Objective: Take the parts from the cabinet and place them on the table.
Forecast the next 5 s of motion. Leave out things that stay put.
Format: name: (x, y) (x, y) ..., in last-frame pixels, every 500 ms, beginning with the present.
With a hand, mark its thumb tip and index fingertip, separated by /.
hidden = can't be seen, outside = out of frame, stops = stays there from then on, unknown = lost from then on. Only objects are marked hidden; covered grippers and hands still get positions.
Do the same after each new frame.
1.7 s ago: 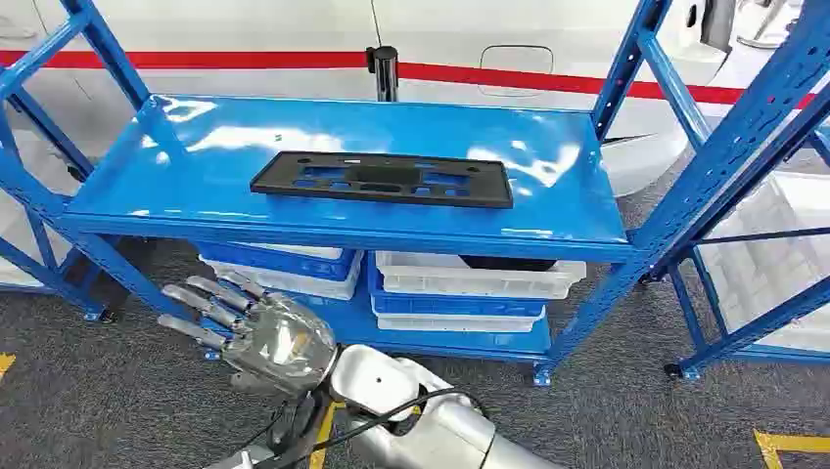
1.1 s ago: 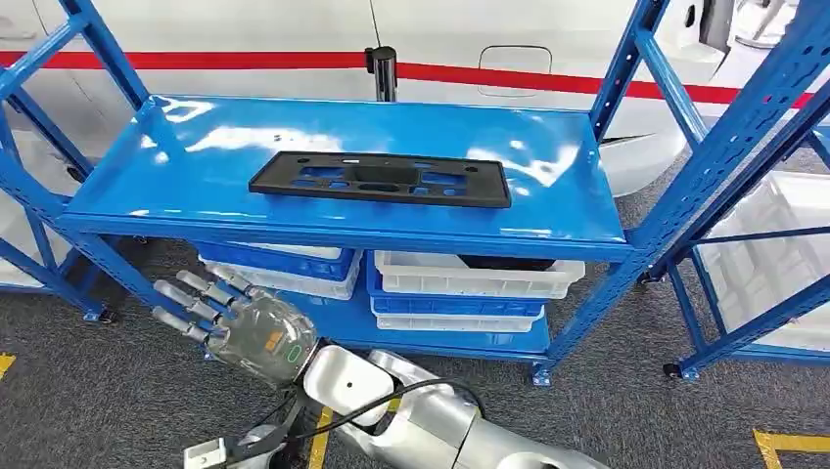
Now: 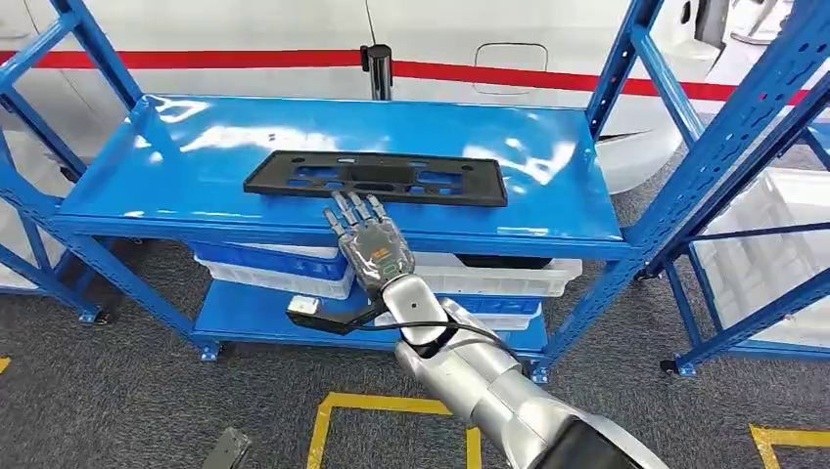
black license plate holder: (376, 178) (376, 178) (376, 178) (376, 178) (376, 178) (376, 179) (372, 186) (356, 197) (368, 207) (379, 218) (383, 229)
right robot hand: (354, 253)/(324, 210) (353, 255)/(322, 213) (351, 257)/(321, 216) (350, 259)/(319, 219) (349, 261)/(318, 222) (351, 261)/(320, 222) (359, 246)/(330, 207) (359, 220)/(328, 180) (352, 232)/(320, 193) (345, 244)/(313, 206) (368, 247)/(341, 209)

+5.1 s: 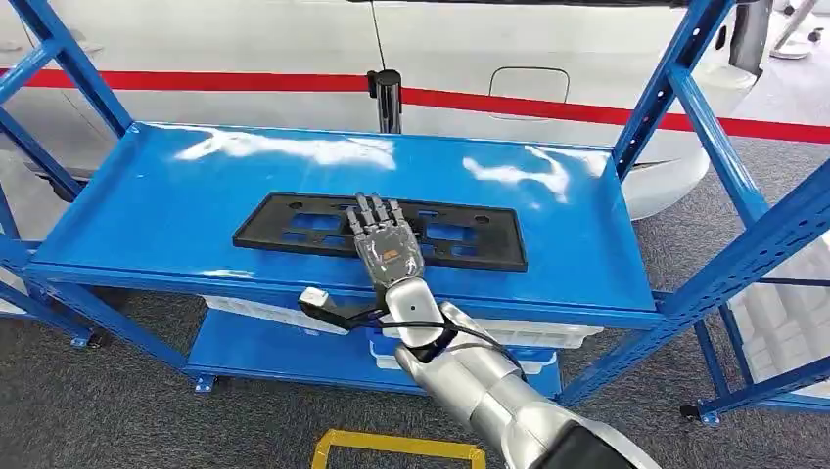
black license plate holder: (384, 231) (394, 238) (403, 242) (405, 245) (402, 230) (409, 165) (417, 121) (422, 124) (419, 129) (430, 129) (438, 132)
right robot hand: (373, 247)/(349, 209) (388, 246)/(362, 207) (386, 250)/(364, 228) (384, 254)/(363, 235) (387, 238)/(371, 209) (397, 175)/(400, 150) (408, 136)/(428, 116) (419, 150)/(448, 129) (418, 161)/(451, 138) (428, 161)/(460, 141) (437, 165)/(469, 146)

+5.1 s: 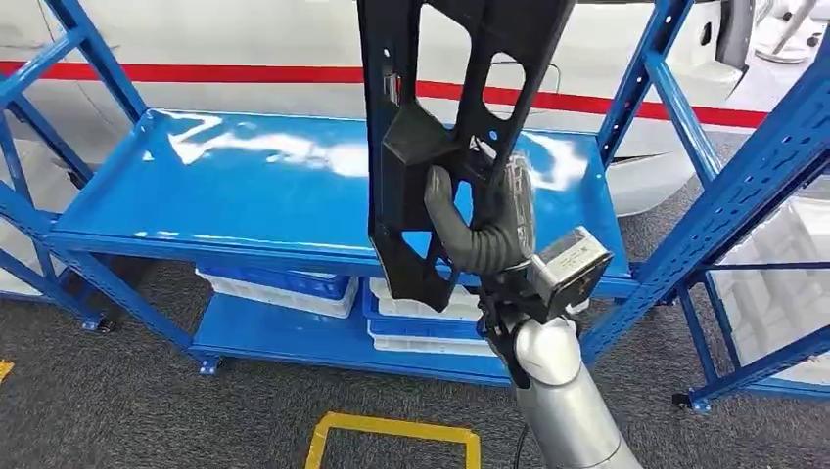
black license plate holder: (438, 133) (440, 131) (434, 124) (427, 126) (418, 133) (414, 144) (410, 146) (406, 165) (406, 188) (392, 244) (386, 260)
right robot hand: (437, 167)/(469, 148) (437, 163)/(469, 145) (433, 154)/(466, 136) (425, 159)/(457, 141) (417, 166)/(448, 148) (410, 176)/(441, 155) (407, 181)/(438, 161) (408, 208)/(439, 188) (414, 246)/(445, 226) (405, 312)/(434, 283) (398, 324)/(427, 294)

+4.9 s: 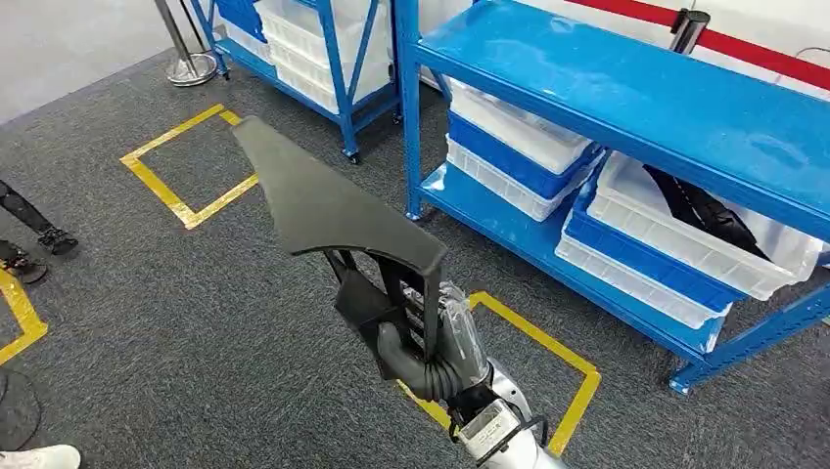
black license plate holder: (371, 260) (444, 258) (461, 218) (445, 181) (428, 165) (424, 164) (425, 167) (436, 165) (444, 162) stops
right robot hand: (385, 324)/(414, 293) (451, 325)/(482, 298) (462, 290)/(497, 260) (444, 257)/(477, 236) (426, 240)/(459, 223) (424, 239)/(456, 221) (425, 241)/(458, 224) (434, 239)/(467, 224) (440, 237)/(474, 222) stops
human hand on the right: outside outside outside (66, 198)/(75, 197) (105, 175)/(113, 176) (176, 145)/(184, 146) (227, 129)/(234, 132) (283, 115)/(290, 118) (335, 104)/(342, 108) outside outside

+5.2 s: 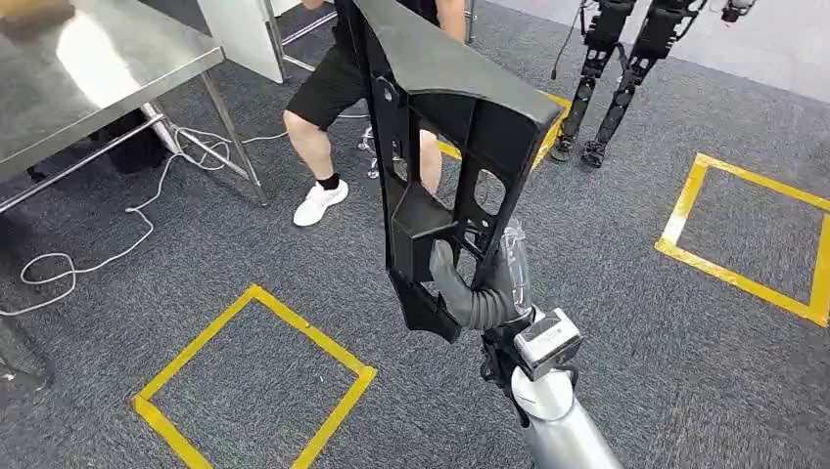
black license plate holder: (446, 166) (445, 168) (445, 163) (445, 166) (445, 165) (462, 166) (469, 161) stops
right robot hand: (440, 241)/(473, 225) (440, 244)/(473, 228) (437, 238)/(471, 224) (440, 241)/(473, 225) (437, 241)/(471, 225) (453, 240)/(488, 228) (457, 235)/(492, 225) stops
human hand on the right: outside outside (569, 124)/(575, 128) (643, 154)/(647, 161) (690, 170)/(695, 176) (737, 202)/(744, 206) (737, 200)/(746, 204) (736, 209)/(744, 213) (748, 224)/(756, 228) (759, 239)/(768, 243) (760, 258)/(769, 261)

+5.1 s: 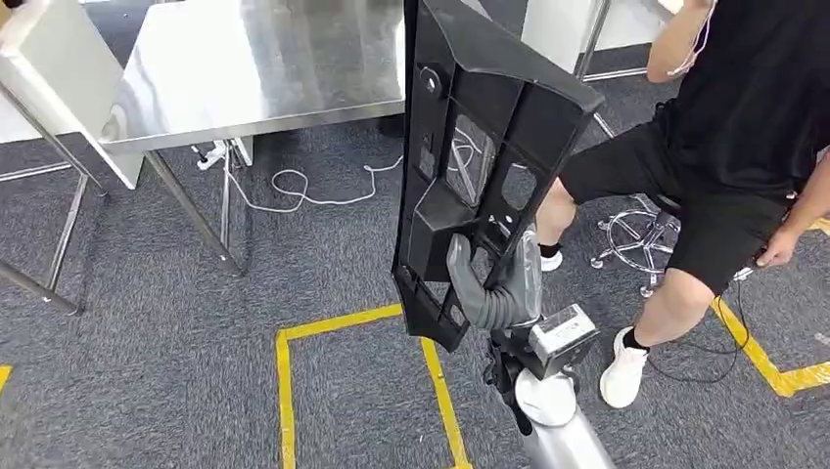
black license plate holder: (469, 161) (462, 168) (467, 167) (458, 171) (438, 168) (416, 164) (410, 166) (402, 172) (392, 160) (381, 147) (372, 137)
right robot hand: (459, 234)/(494, 224) (454, 245)/(489, 232) (458, 241)/(493, 229) (449, 246)/(484, 232) (436, 240)/(468, 224) (418, 236)/(450, 218) (414, 236)/(446, 217) (412, 241)/(439, 220) (399, 217)/(404, 194) (386, 192)/(368, 167) (376, 172)/(340, 146)
human hand on the right: (759, 263)/(768, 266) (791, 303)/(800, 307) (799, 317)/(809, 321) outside outside outside outside outside outside outside outside
human hand on the left: outside (804, 1)/(814, 5) (812, 1)/(822, 8) (825, 36)/(828, 45) outside outside outside outside outside outside outside

